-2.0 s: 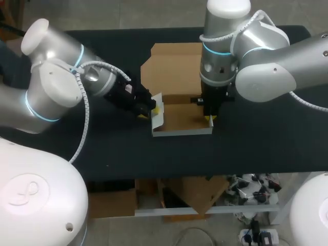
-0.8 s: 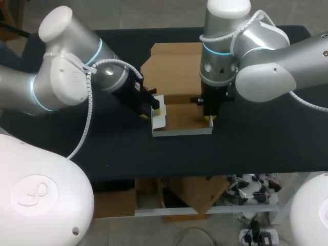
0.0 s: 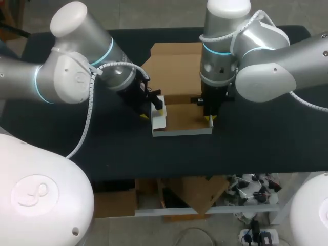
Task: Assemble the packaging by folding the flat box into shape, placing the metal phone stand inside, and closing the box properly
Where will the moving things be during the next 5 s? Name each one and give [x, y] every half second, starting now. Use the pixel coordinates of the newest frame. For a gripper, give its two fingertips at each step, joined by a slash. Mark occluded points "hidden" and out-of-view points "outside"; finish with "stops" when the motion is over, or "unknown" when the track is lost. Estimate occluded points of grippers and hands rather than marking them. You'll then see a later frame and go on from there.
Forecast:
left gripper: [148, 119]/[162, 115] [148, 119]/[162, 116] [149, 120]/[161, 117] [148, 120]/[159, 118] [148, 120]/[158, 119] [147, 120]/[157, 119] [148, 120]/[155, 120] stops
right gripper: [209, 120]/[213, 120] [209, 120]/[213, 120] [209, 120]/[213, 120] [208, 120]/[212, 120] [208, 120]/[212, 120] [208, 120]/[212, 120] [208, 120]/[212, 120] [208, 120]/[212, 120] [208, 120]/[212, 120] [204, 120]/[214, 120] [198, 115]/[221, 117]

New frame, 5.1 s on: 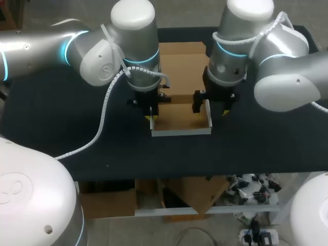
right gripper: [197, 114]/[222, 116] [205, 118]/[226, 115] [213, 122]/[229, 115] [224, 128]/[236, 115] [242, 136]/[249, 117] [257, 141]/[260, 120] [262, 139]/[265, 119] [262, 141]/[265, 120] stops

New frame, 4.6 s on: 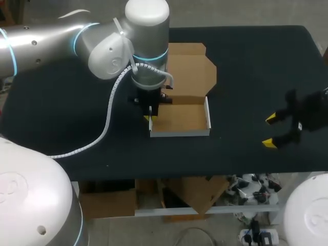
left gripper: [149, 121]/[153, 121] [147, 120]/[151, 120] [146, 120]/[150, 119] [145, 119]/[149, 119] [144, 118]/[148, 118] [143, 118]/[149, 118] [142, 118]/[152, 118] [139, 118]/[157, 117] [135, 114]/[160, 113] [130, 109]/[152, 110] [120, 108]/[140, 112]

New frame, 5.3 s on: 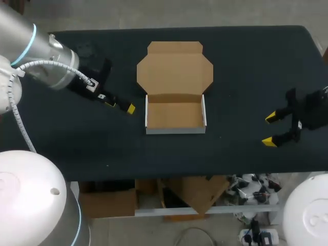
left gripper: [114, 107]/[132, 113] [105, 112]/[121, 120] [96, 116]/[112, 124] [86, 114]/[109, 118] [76, 112]/[105, 112] [78, 115]/[107, 114] [79, 117]/[108, 117] [78, 116]/[109, 115] [78, 115]/[108, 114] stops
right gripper: [262, 141]/[265, 119] [262, 140]/[266, 119] [264, 137]/[269, 117] [274, 128]/[284, 112] [284, 118]/[299, 106] [293, 110]/[313, 104] [297, 106]/[319, 102] [297, 107]/[321, 104] [296, 106]/[320, 104] [296, 106]/[320, 104] [295, 104]/[319, 101]

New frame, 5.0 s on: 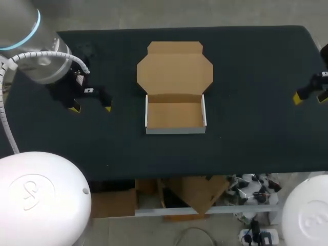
left gripper: [79, 113]/[110, 112] [76, 112]/[106, 110] [76, 108]/[105, 106] [77, 103]/[105, 101] [80, 95]/[106, 93] [80, 88]/[106, 85] [79, 85]/[105, 81] [80, 84]/[105, 80] [80, 83]/[104, 79] [80, 81]/[104, 78] [80, 79]/[104, 76]

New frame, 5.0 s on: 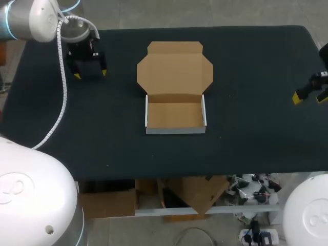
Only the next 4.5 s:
left gripper: [80, 79]/[104, 76] [80, 76]/[104, 73] [81, 75]/[104, 72] [81, 75]/[104, 71] [81, 73]/[105, 70] [81, 71]/[104, 68] [80, 70]/[103, 66] [79, 68]/[102, 64] [78, 66]/[101, 62] [77, 65]/[101, 61]

